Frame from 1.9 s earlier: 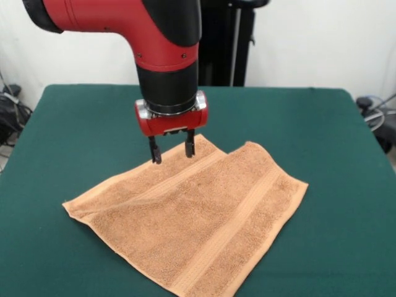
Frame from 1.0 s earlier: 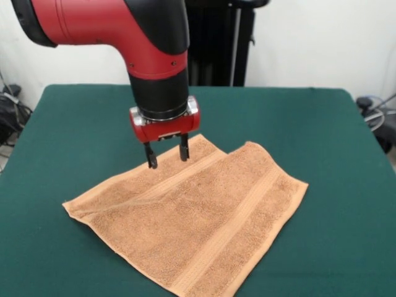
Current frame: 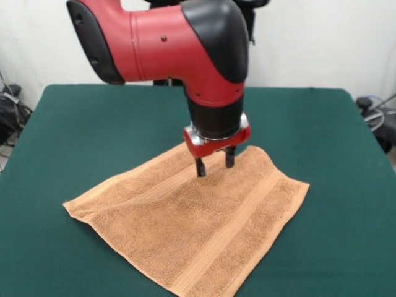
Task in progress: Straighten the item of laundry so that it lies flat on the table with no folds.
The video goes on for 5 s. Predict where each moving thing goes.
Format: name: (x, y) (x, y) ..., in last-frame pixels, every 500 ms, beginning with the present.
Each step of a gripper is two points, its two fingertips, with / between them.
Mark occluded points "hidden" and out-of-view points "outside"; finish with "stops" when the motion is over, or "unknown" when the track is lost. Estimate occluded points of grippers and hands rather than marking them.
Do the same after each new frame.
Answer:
gripper: (227, 166)/(207, 175) (232, 171)/(213, 180) (232, 162)/(211, 170) (237, 146)/(213, 154) (250, 152)/(226, 161) (271, 170)/(248, 179) (276, 174)/(254, 183) (278, 180)/(256, 190) (280, 199)/(260, 208) (277, 202)/(257, 211) (277, 204)/(258, 212)

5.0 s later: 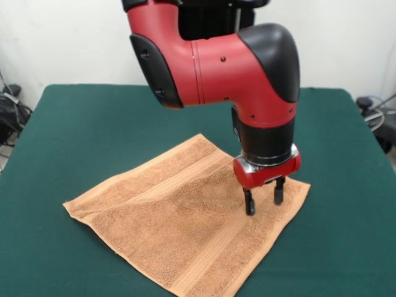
orange towel: (197, 215) (197, 215) (198, 215) (200, 215) (228, 215) (251, 215) (255, 216) stops
gripper: (277, 204)/(258, 212) (275, 206)/(258, 213) (267, 212)/(267, 212) (267, 210)/(267, 210) (298, 201)/(298, 201) (330, 199)/(330, 199) (335, 201)/(317, 208) (335, 193)/(316, 199) (341, 139)/(319, 143) (349, 93)/(326, 96) (351, 70)/(327, 72)

